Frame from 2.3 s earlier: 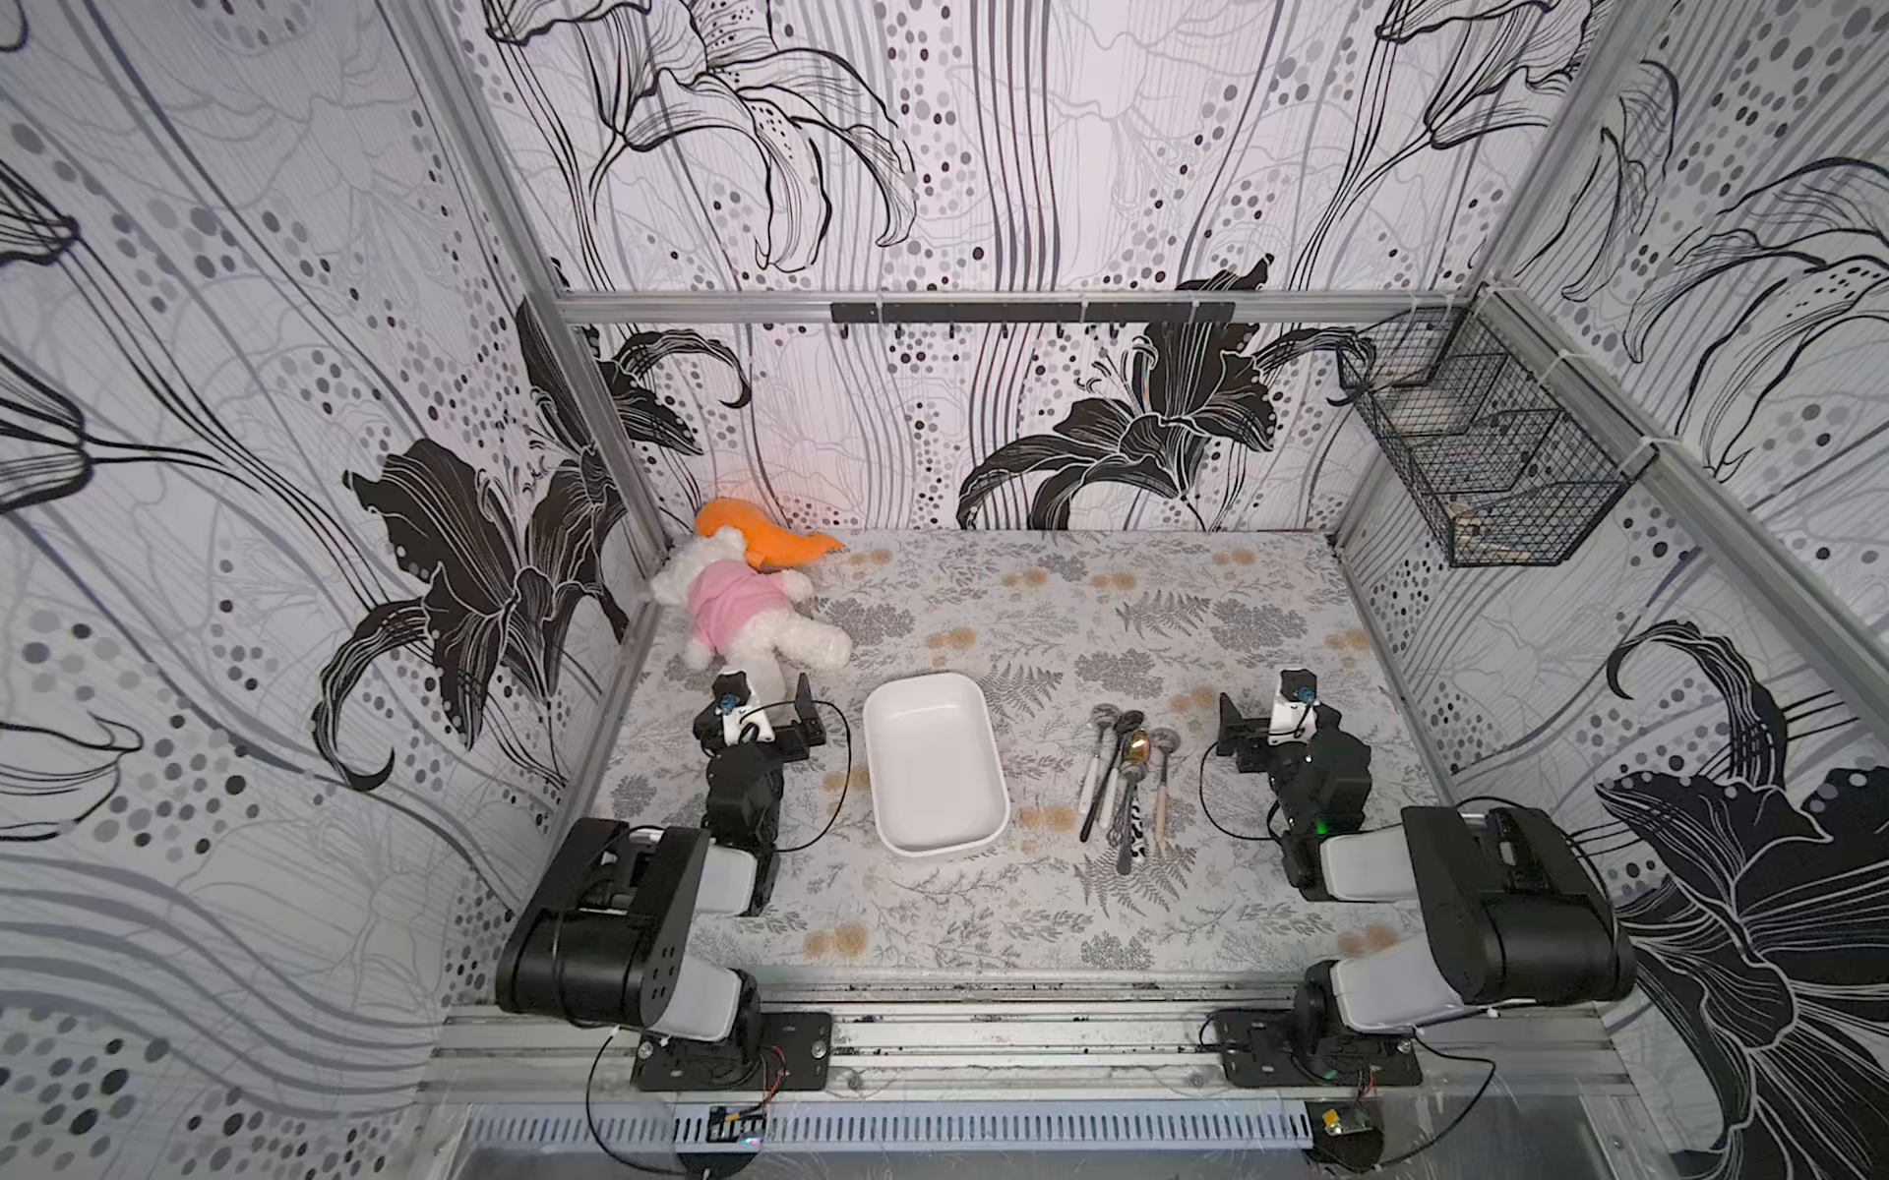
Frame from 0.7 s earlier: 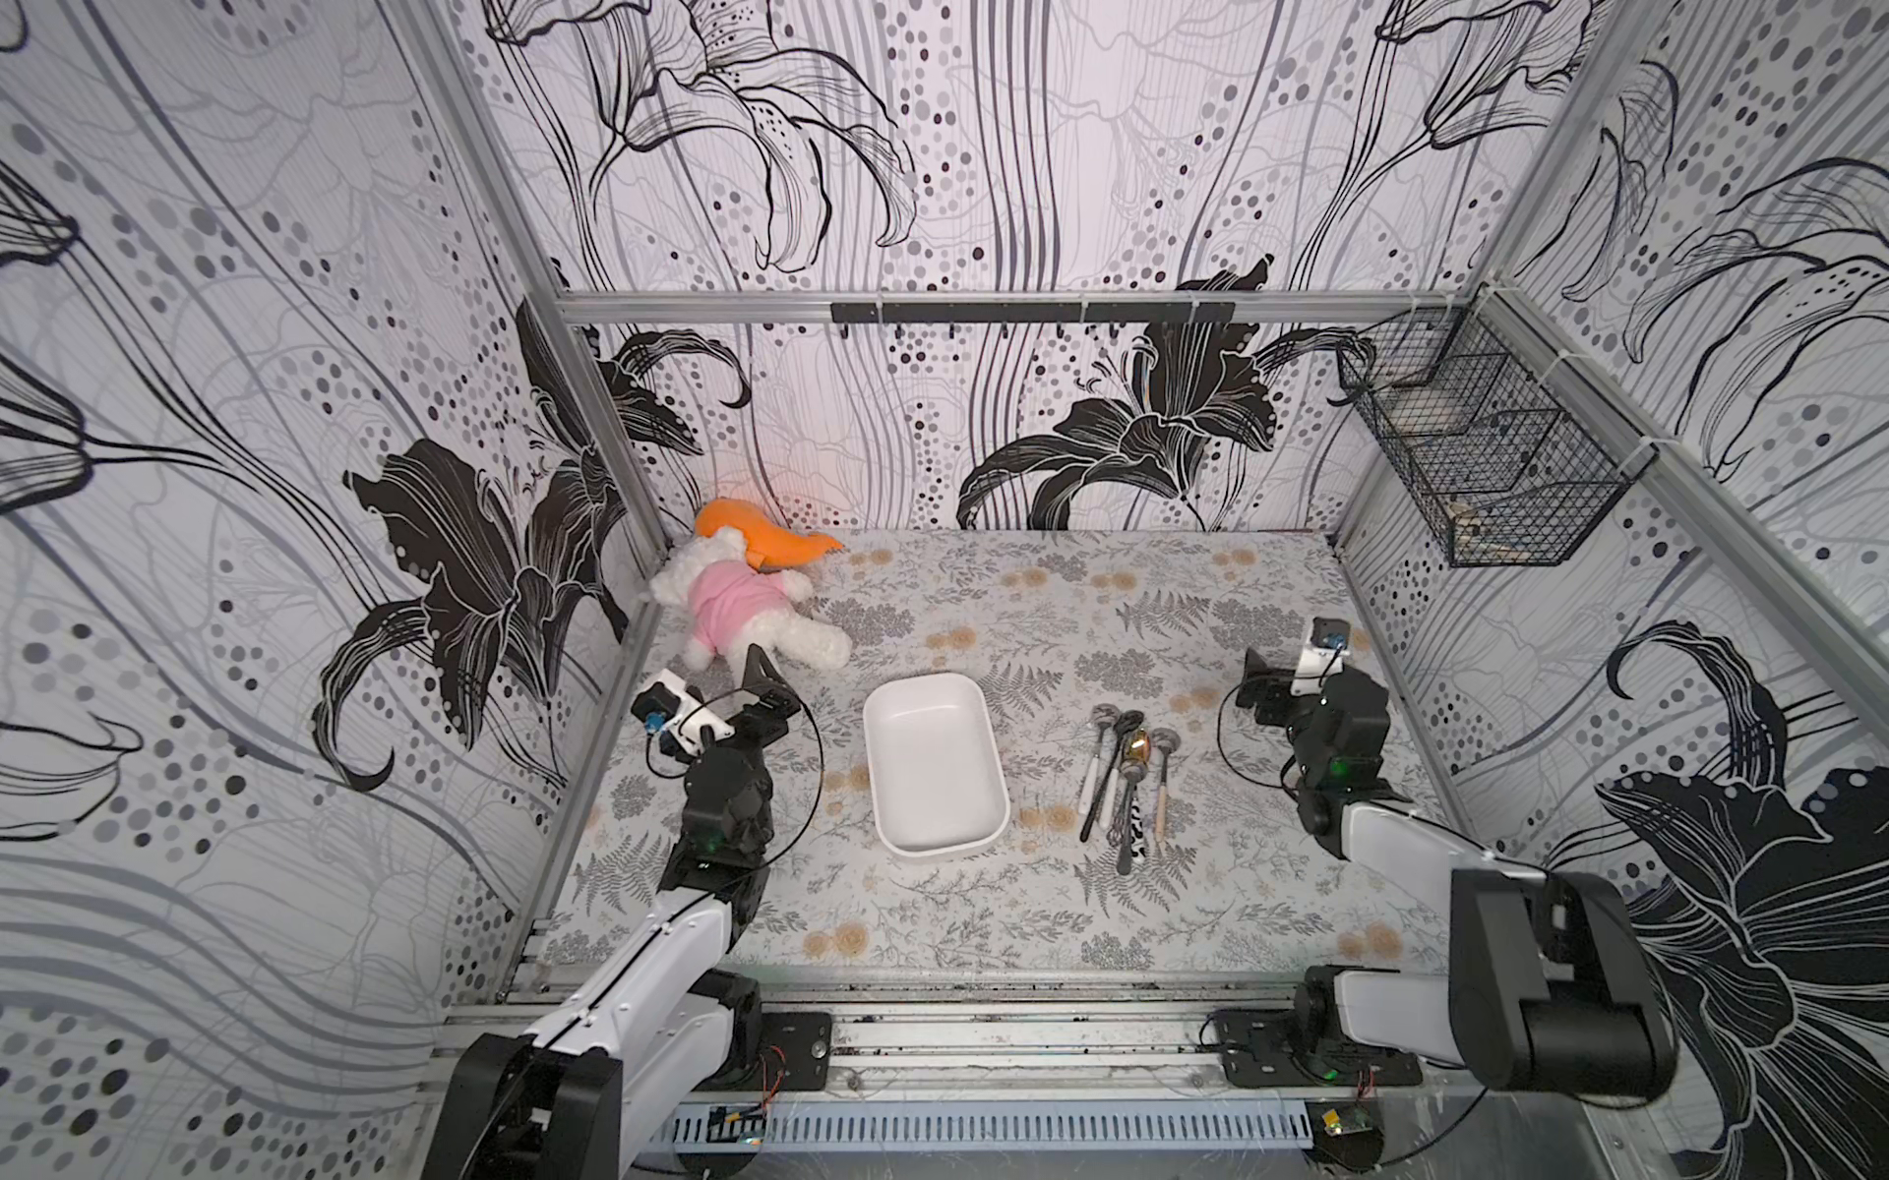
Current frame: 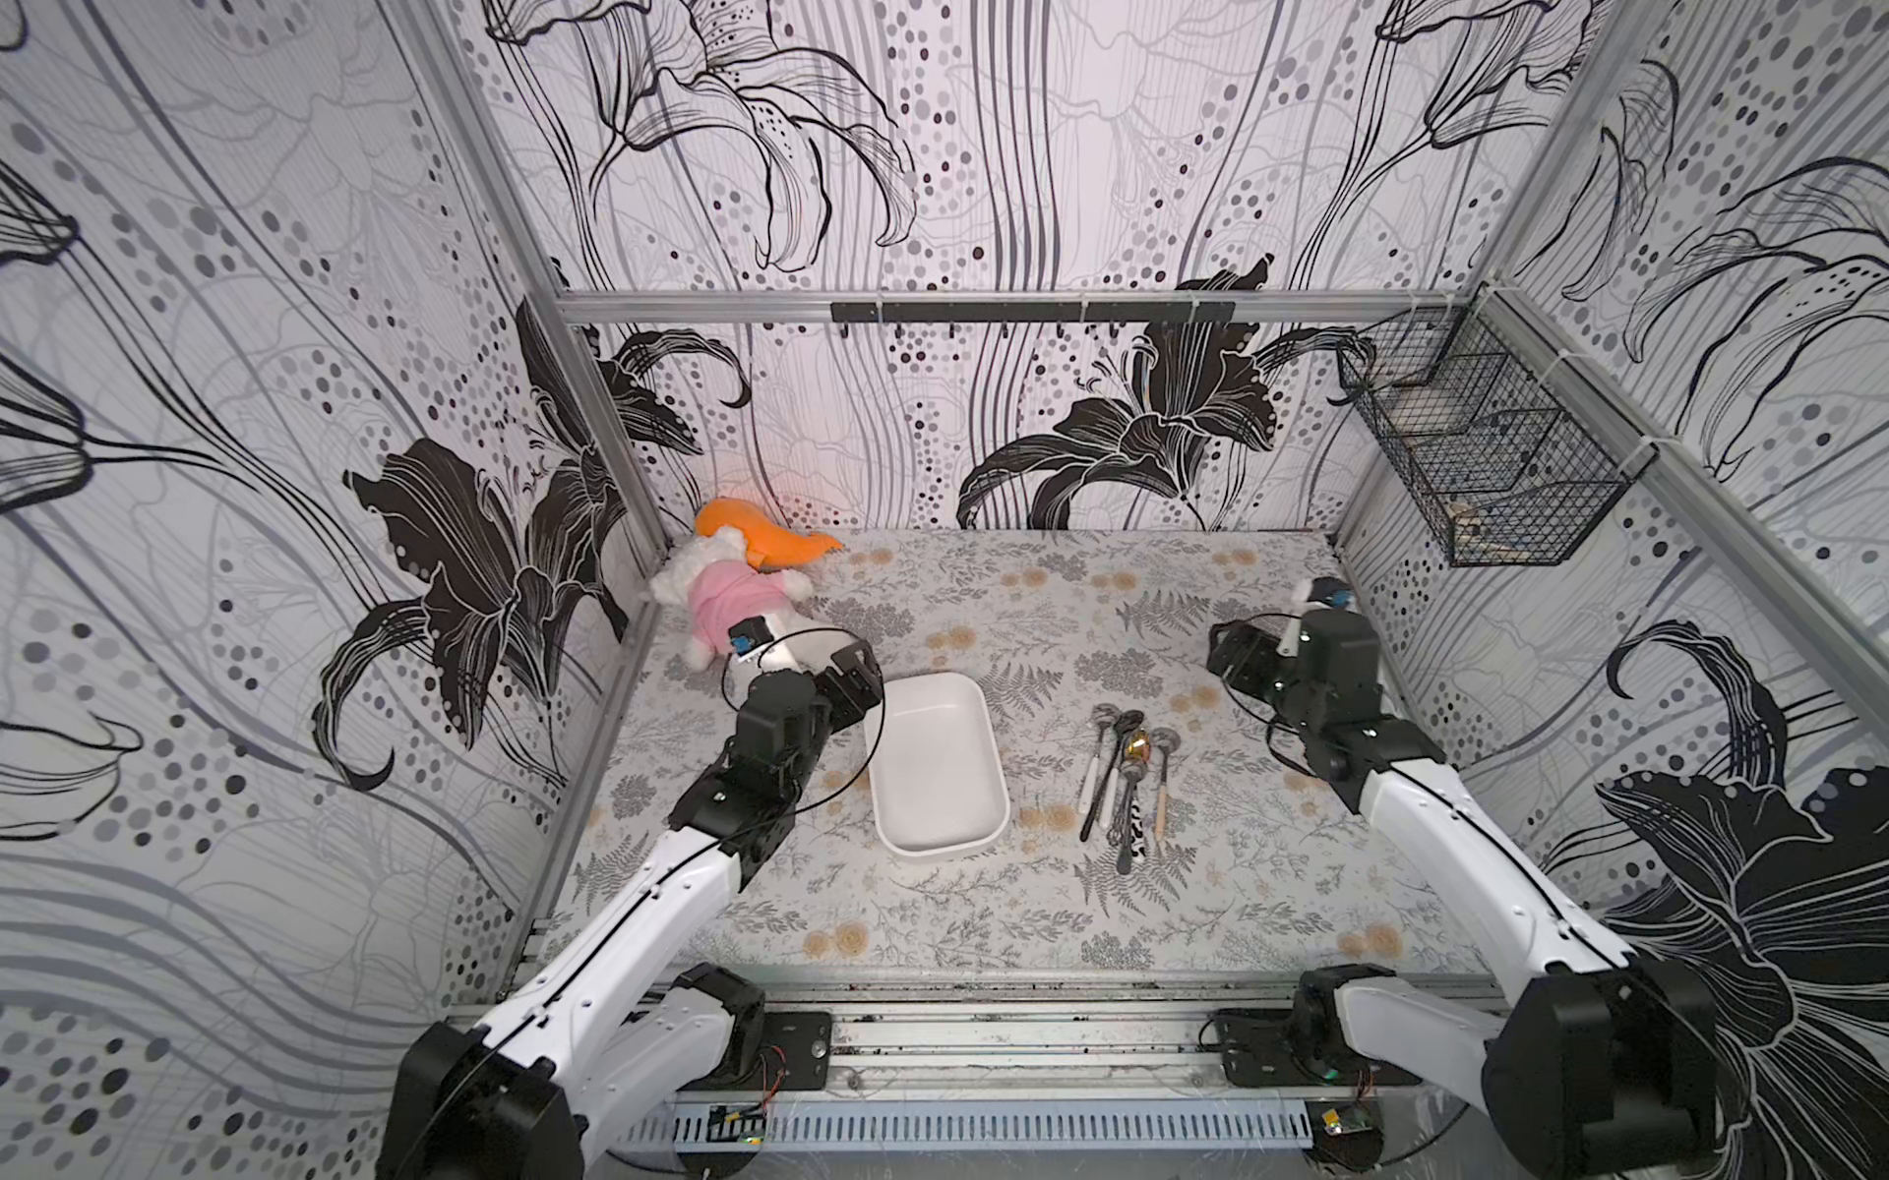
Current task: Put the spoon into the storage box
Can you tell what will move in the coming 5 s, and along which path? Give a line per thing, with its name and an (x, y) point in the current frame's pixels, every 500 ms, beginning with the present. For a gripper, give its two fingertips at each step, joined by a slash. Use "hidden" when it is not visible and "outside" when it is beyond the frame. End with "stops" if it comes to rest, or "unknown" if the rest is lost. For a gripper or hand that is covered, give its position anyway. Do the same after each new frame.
peach-handled spoon: (1163, 785) (1163, 785) (1163, 785) (1163, 785) (1161, 773) (1119, 765) (1067, 760) (1052, 758) (1050, 758) (1048, 758) (978, 742)
robot's left gripper: (812, 674)/(867, 646) (829, 701)/(889, 682) (823, 704)/(883, 685) (817, 704)/(878, 683) (832, 706)/(889, 688) (958, 718)/(999, 726) (1016, 742)/(1042, 765) (1041, 741)/(1057, 761) (1051, 745)/(1056, 753) (1047, 742)/(1051, 746) (958, 701)/(966, 700)
robot's right gripper: (1210, 632)/(1267, 657) (1138, 752)/(1183, 759) (1154, 804)/(1189, 810) (1161, 805)/(1181, 809) (1161, 795)/(1168, 796) (1084, 734)/(1088, 731) (1051, 754)/(1053, 750) (1047, 765)/(1047, 760) (1047, 769)/(1047, 764) (1045, 770)/(1048, 753) (1076, 727)/(1100, 712)

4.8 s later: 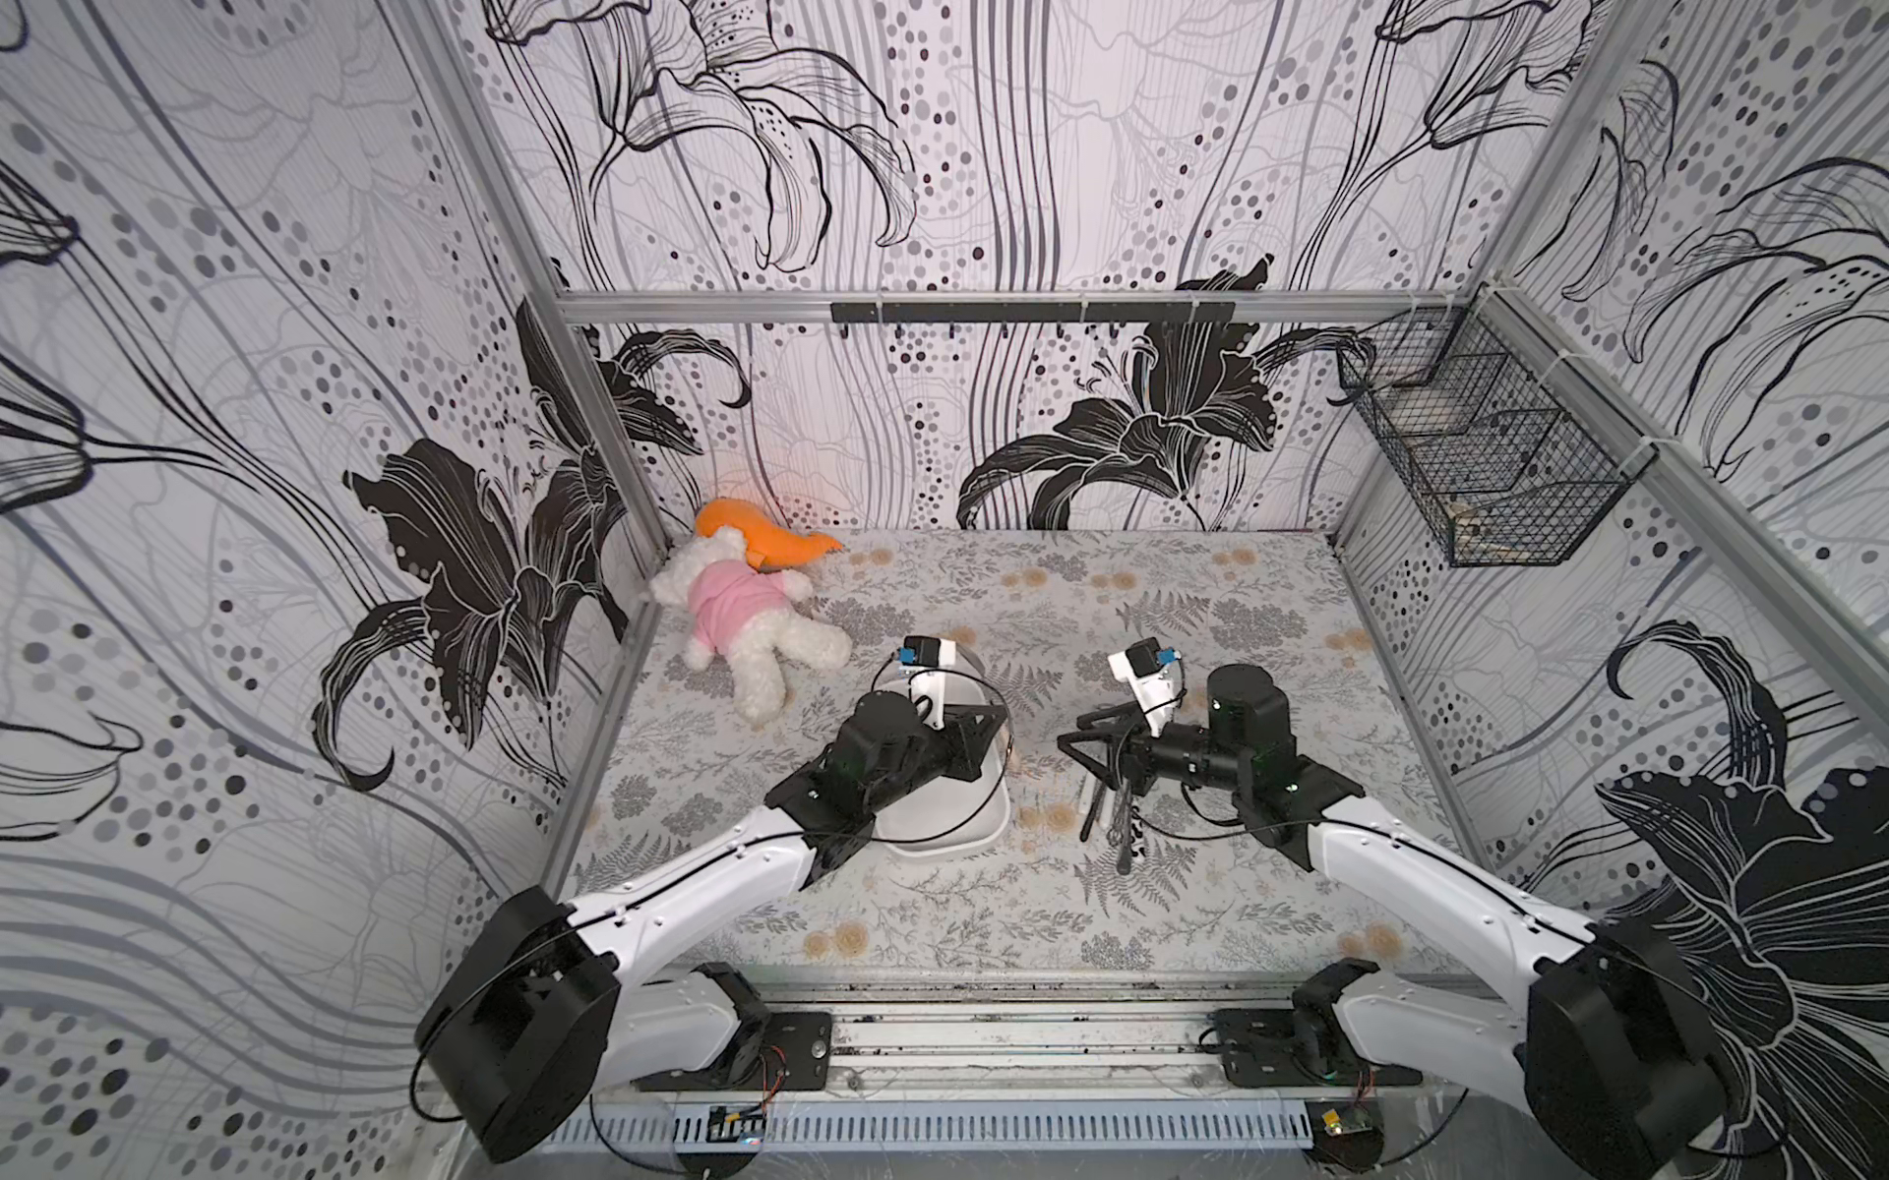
cow-print-handled spoon: (1133, 802) (1133, 802) (1133, 802) (1133, 802) (1133, 802) (1133, 802) (1135, 802) (1139, 802) (1139, 800) (1135, 770) (1130, 738)
robot's left gripper: (996, 711)/(1003, 711) (942, 731)/(950, 730) (959, 749)/(966, 748) (962, 760)/(971, 759) (953, 751)/(982, 746) (911, 697)/(951, 688) (904, 711)/(944, 703) stops
robot's right gripper: (1058, 743)/(1077, 724) (1092, 725)/(1121, 714) (1098, 732)/(1129, 723) (1098, 728)/(1130, 719) (1105, 730)/(1138, 722) (1126, 765)/(1153, 766) (1126, 824)/(1149, 825) (1136, 827)/(1152, 828) (1153, 812)/(1162, 812) (1190, 769)/(1199, 768) (1153, 752)/(1162, 751)

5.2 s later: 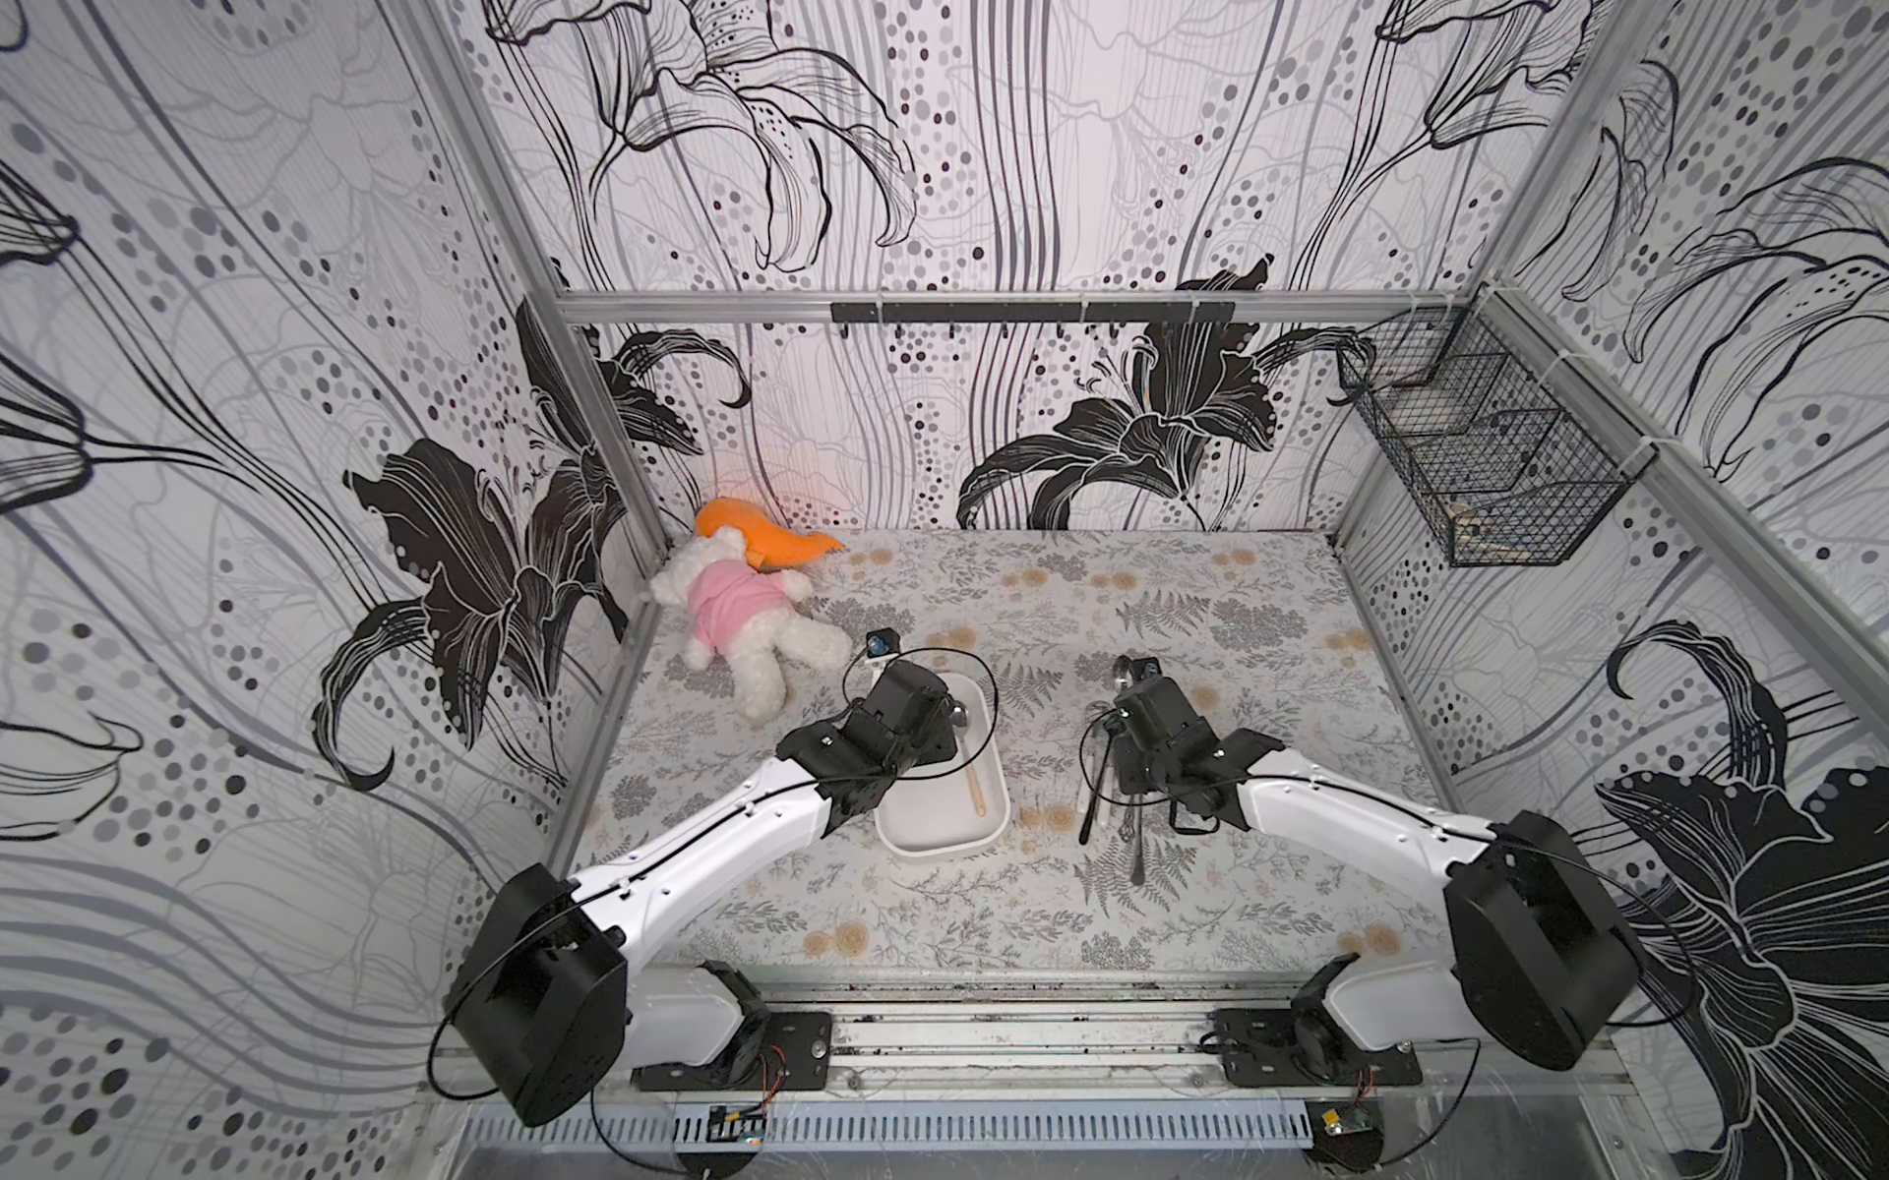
cow-print-handled spoon: (1128, 726) (1057, 732) (981, 742) (933, 752) (941, 758) stops
robot's left gripper: (908, 722)/(946, 715) (929, 723)/(967, 716) (846, 699)/(883, 683) (830, 709)/(867, 691) (829, 714)/(867, 695) (833, 717)/(873, 699) (987, 708)/(1029, 702) (1079, 744)/(1111, 745) (1069, 765)/(1094, 767) stops
robot's right gripper: (1133, 751)/(1142, 750) (1087, 728)/(1094, 726) (979, 712)/(986, 711) (937, 776)/(944, 775) (944, 779)/(953, 779) (952, 762)/(970, 760) (1155, 712)/(1172, 717) (1194, 731)/(1211, 739) stops

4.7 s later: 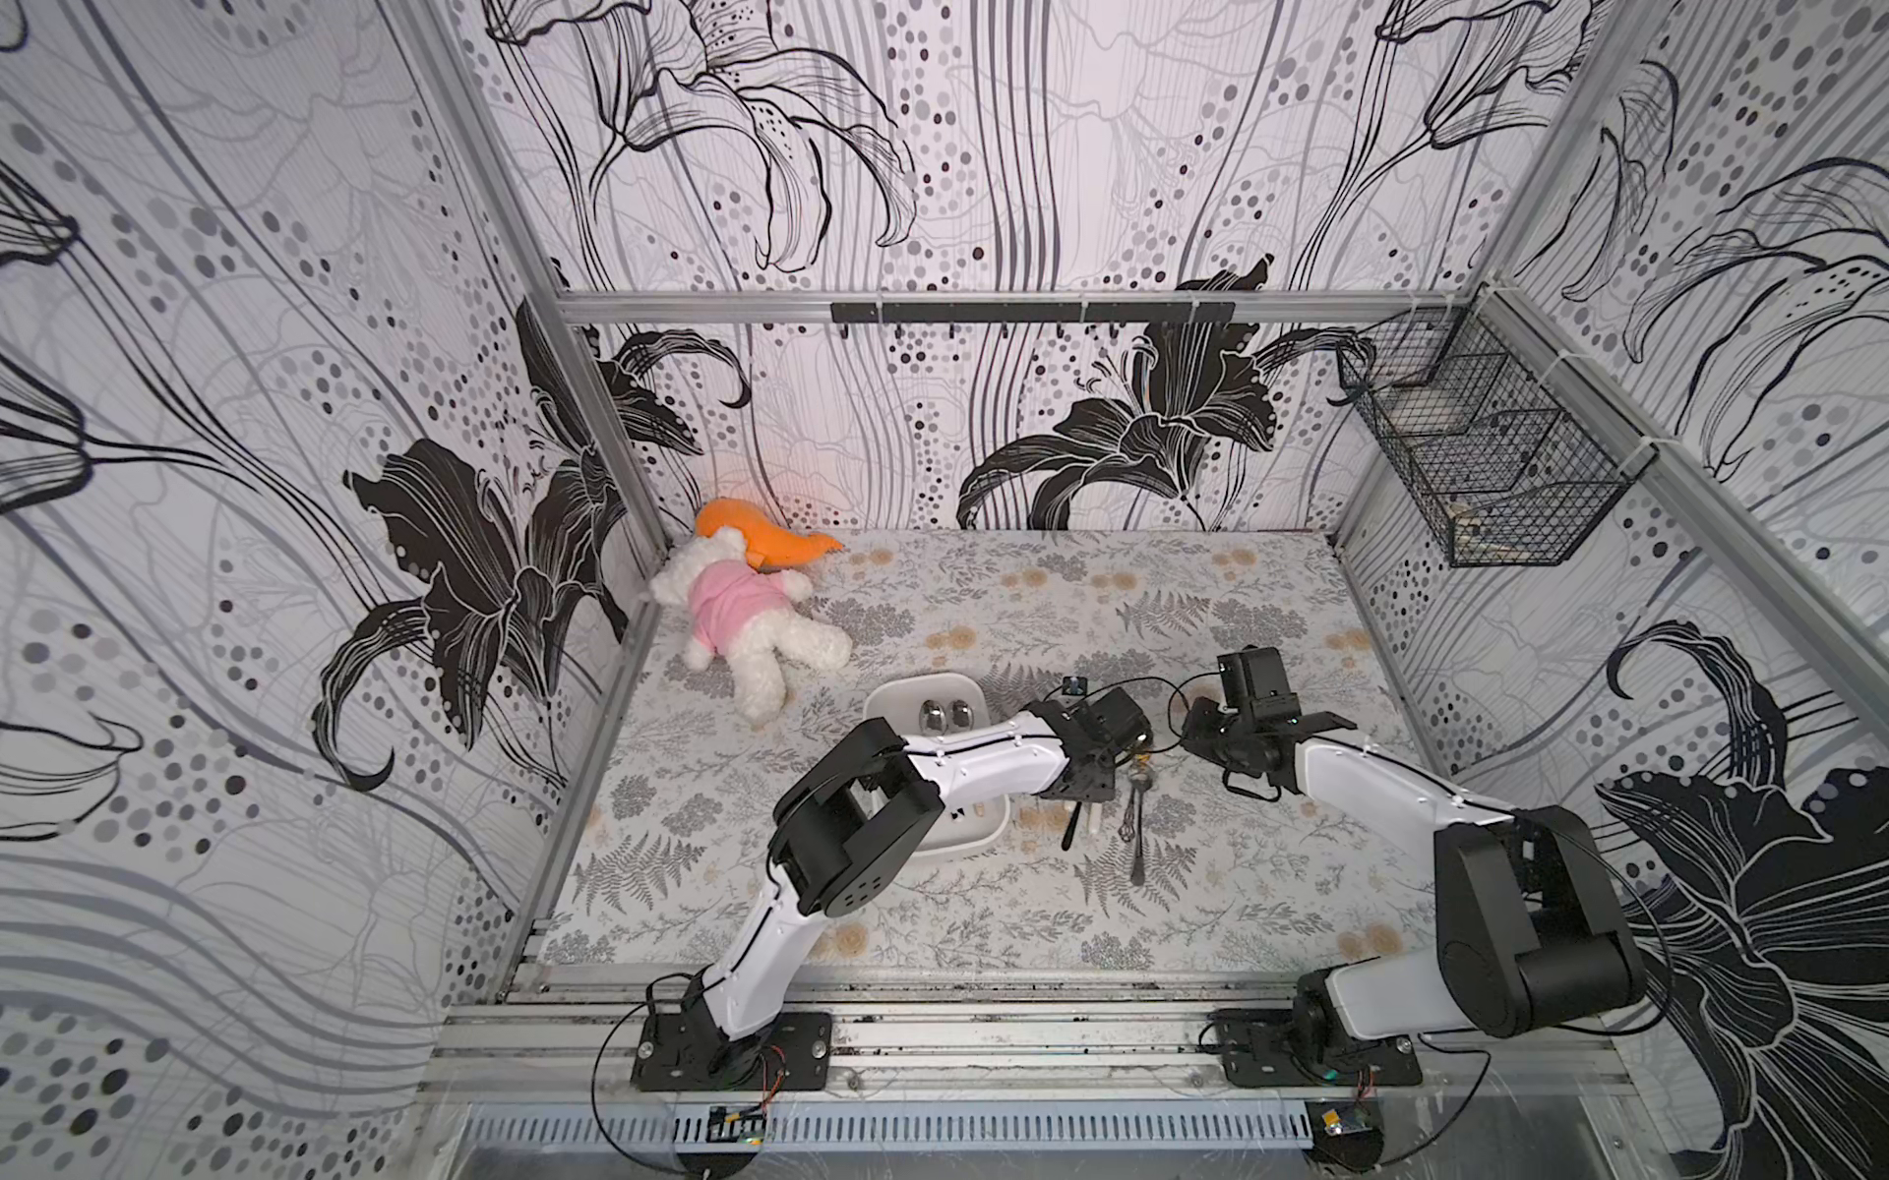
robot's left gripper: (1056, 773)/(1082, 775) (1057, 772)/(1082, 774) (1053, 774)/(1074, 775) (1054, 771)/(1063, 772) (1060, 750)/(1069, 751) (1047, 700)/(1056, 701) (1052, 717)/(1057, 722) (1054, 731)/(1058, 737) (1056, 734)/(1060, 740) stops
robot's right gripper: (1188, 731)/(1203, 737) (1188, 731)/(1204, 737) (1187, 731)/(1203, 737) (1185, 732)/(1200, 738) (1176, 697)/(1189, 702) (1109, 687)/(1123, 683) (1051, 723)/(1057, 705) (1046, 729)/(1047, 717) stops

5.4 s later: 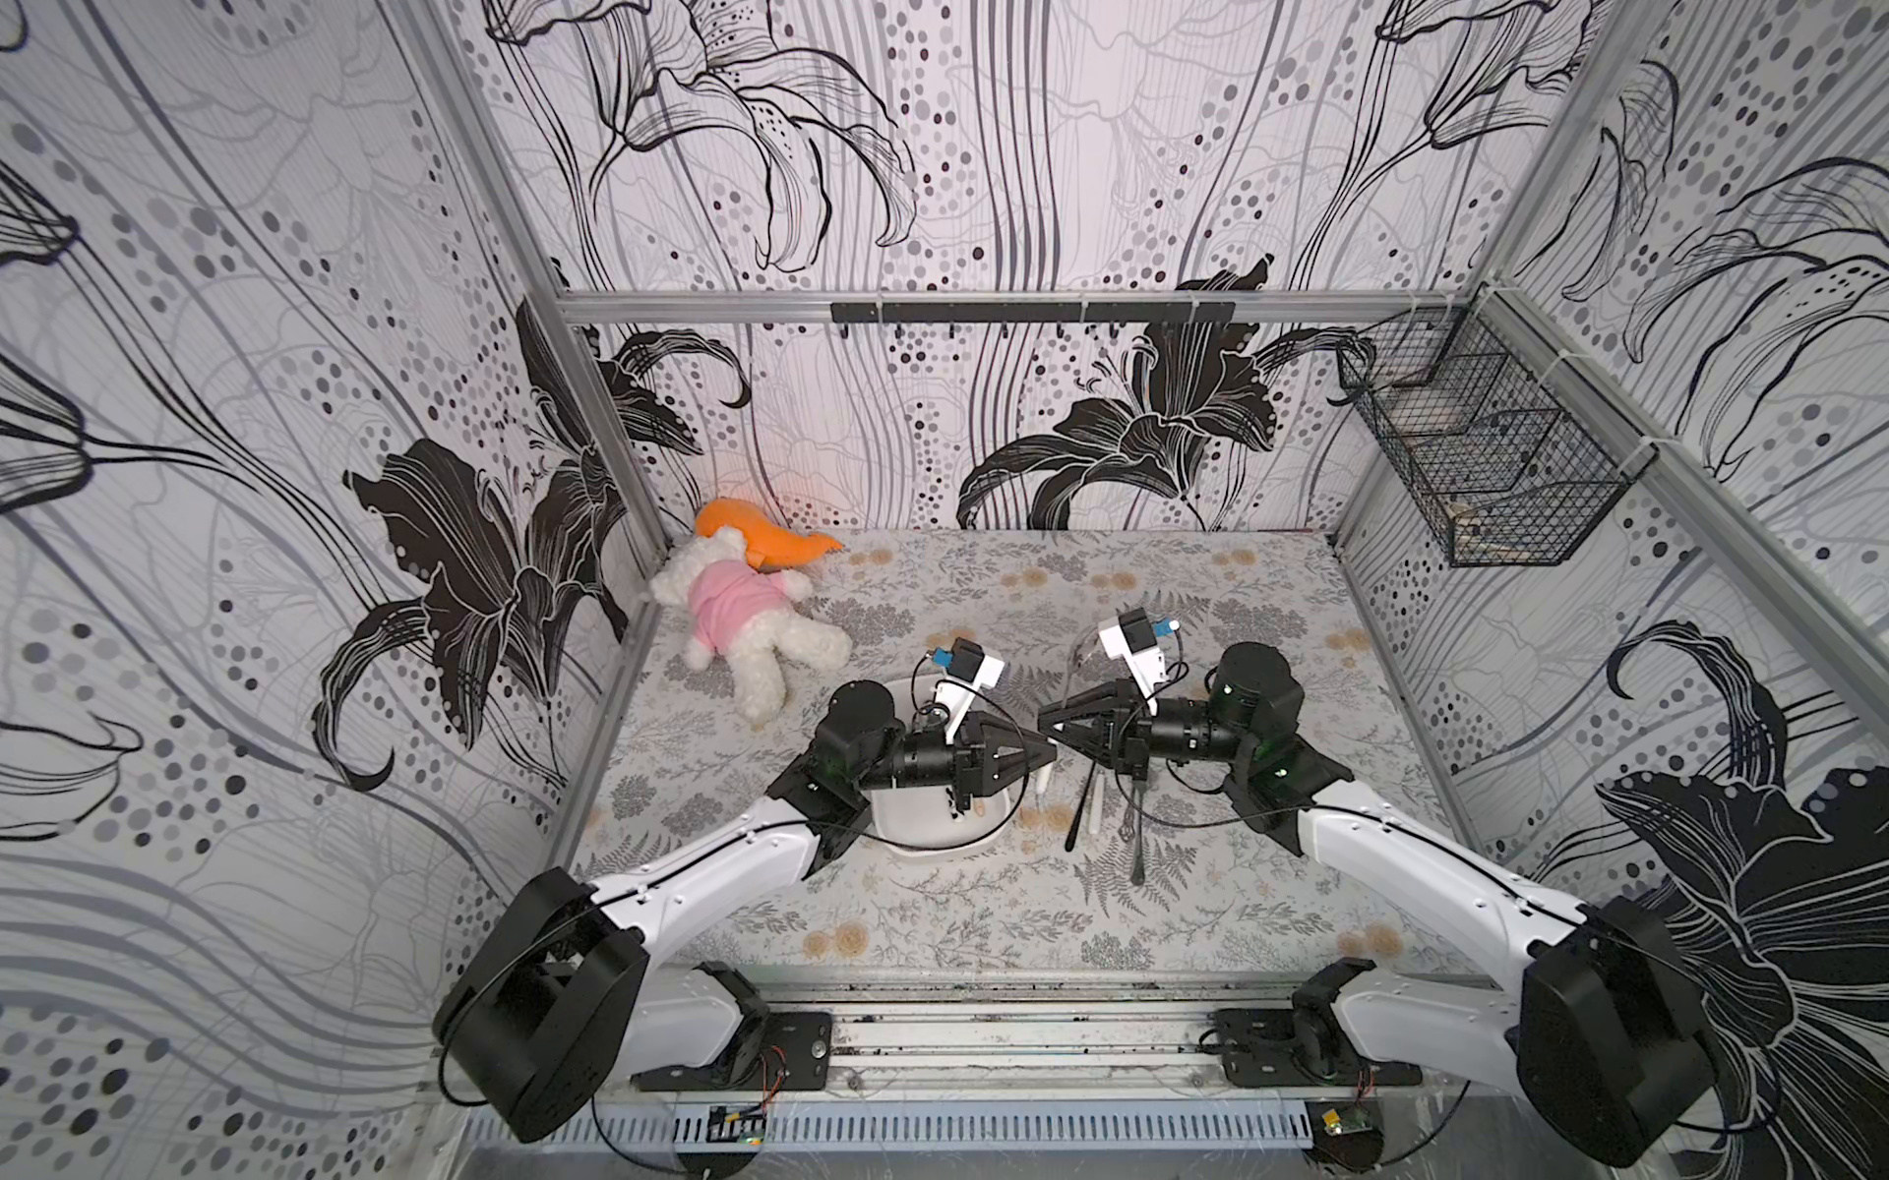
white-handled spoon: (1048, 737) (1017, 715) (971, 719) (921, 746) (917, 756) stops
robot's left gripper: (1054, 746)/(1056, 752) (985, 693)/(1024, 707) (791, 717)/(850, 696) (759, 735)/(819, 709) (757, 736)/(817, 711) (760, 737)/(819, 712) (762, 737)/(821, 713) (790, 738)/(846, 720) (995, 743)/(1046, 748) (1094, 788)/(1131, 796) (1089, 792)/(1119, 799)
robot's right gripper: (1039, 724)/(1039, 717) (1029, 693)/(1031, 690) (904, 719)/(910, 718) (910, 753)/(917, 751) (916, 767)/(922, 766) (911, 762)/(920, 760) (910, 761)/(922, 758) (951, 708)/(964, 706) (1143, 678)/(1156, 681) (1179, 705)/(1191, 709) (1182, 707)/(1194, 711)

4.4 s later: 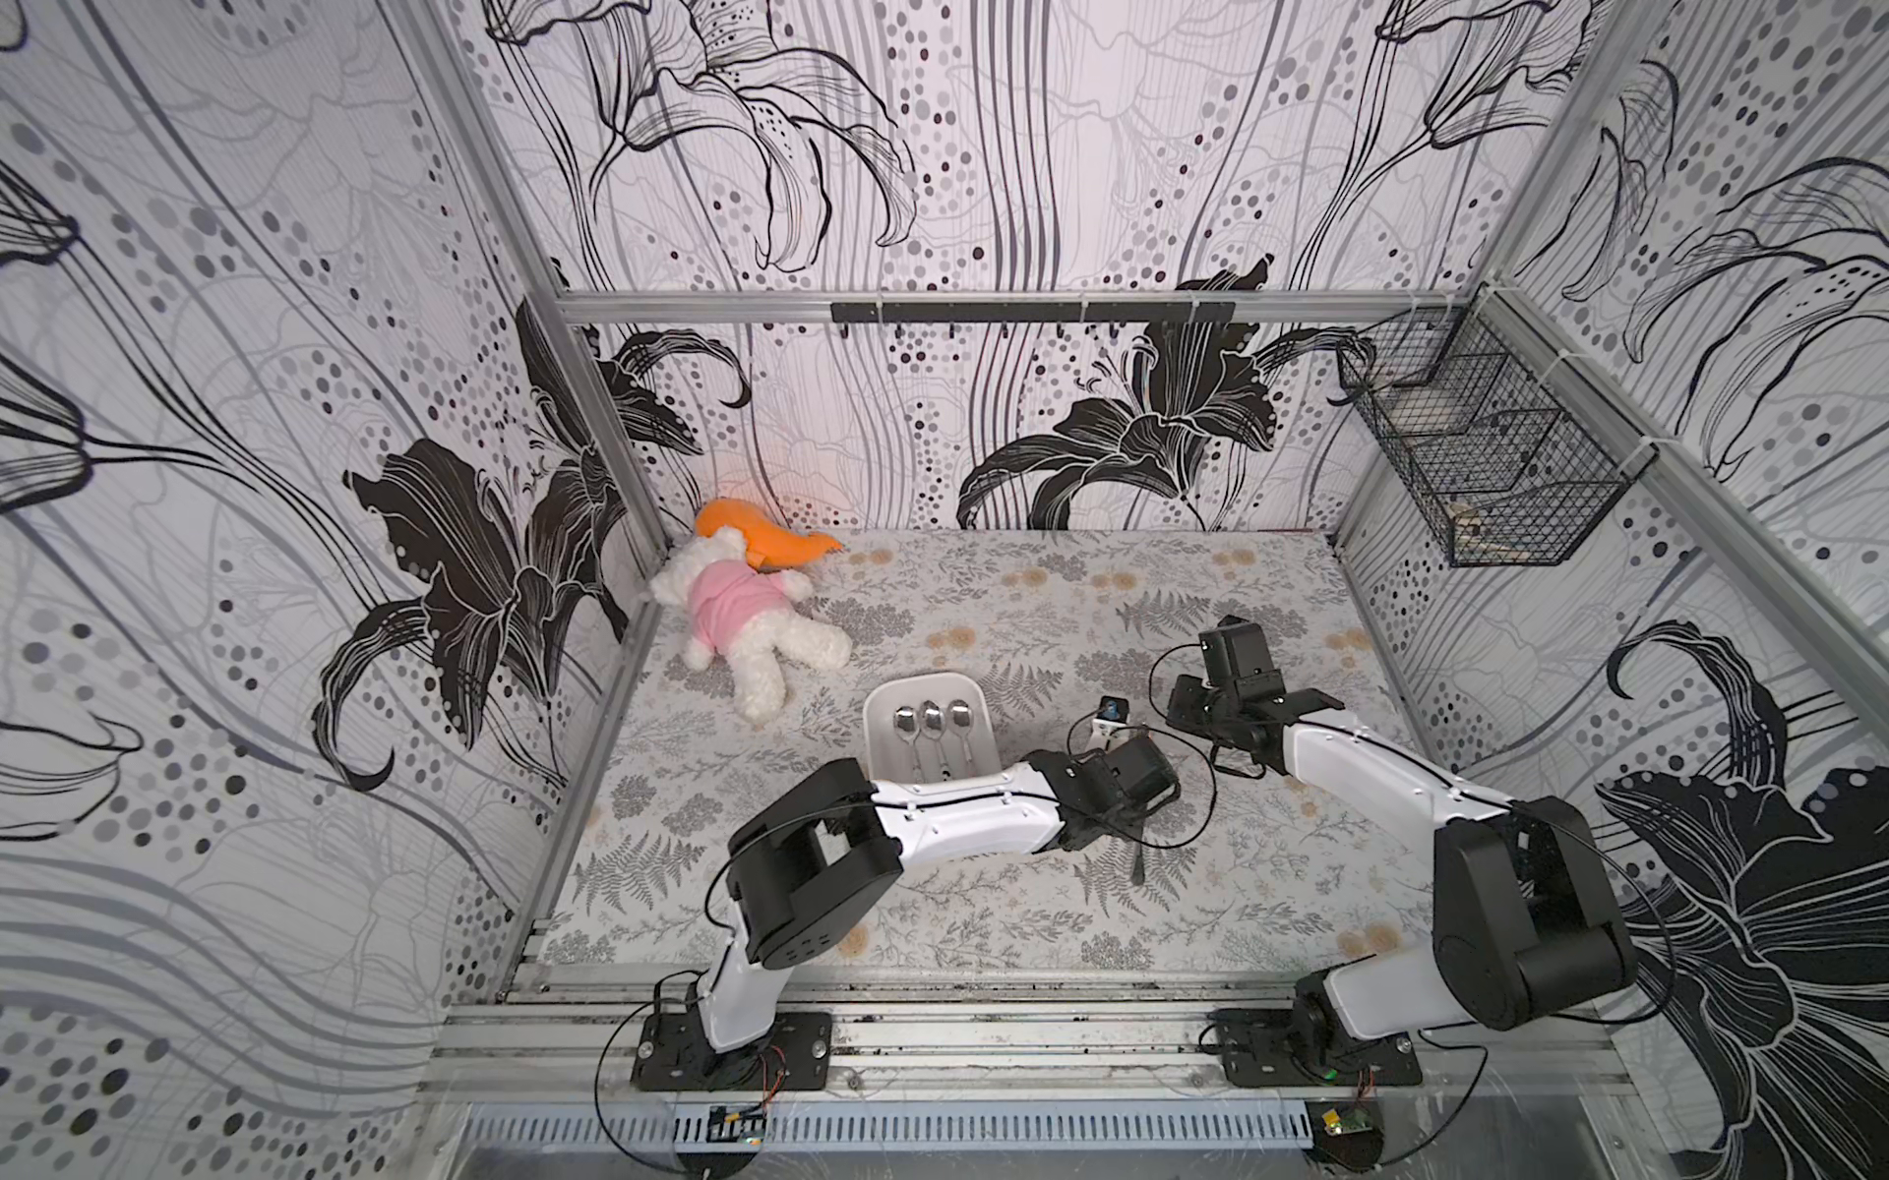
white-handled spoon: hidden hidden hidden hidden hidden (1116, 735) (1076, 709) (1049, 712) (1035, 720) (1032, 701) (1006, 692)
black spoon: (1089, 779) (1089, 779) (1089, 779) hidden hidden hidden (1048, 761) stops
robot's left gripper: (1087, 786)/(1126, 794) (1091, 792)/(1122, 799) (1086, 793)/(1112, 799) (1078, 800)/(1101, 806) (1081, 799)/(1092, 802) (1100, 776)/(1112, 778) (1062, 743)/(1073, 745) (1036, 724)/(1044, 727) (1036, 727)/(1043, 731) (1037, 726)/(1044, 731) (909, 698)/(958, 694)
robot's right gripper: (1178, 704)/(1191, 708) (1182, 707)/(1195, 711) (1180, 708)/(1192, 712) (1178, 708)/(1191, 712) (1175, 709)/(1187, 713) (1167, 676)/(1178, 680) (1129, 641)/(1142, 642) (1059, 686)/(1065, 680) (1030, 705)/(1033, 698) (1028, 702)/(1029, 700) (1000, 669)/(1004, 668)

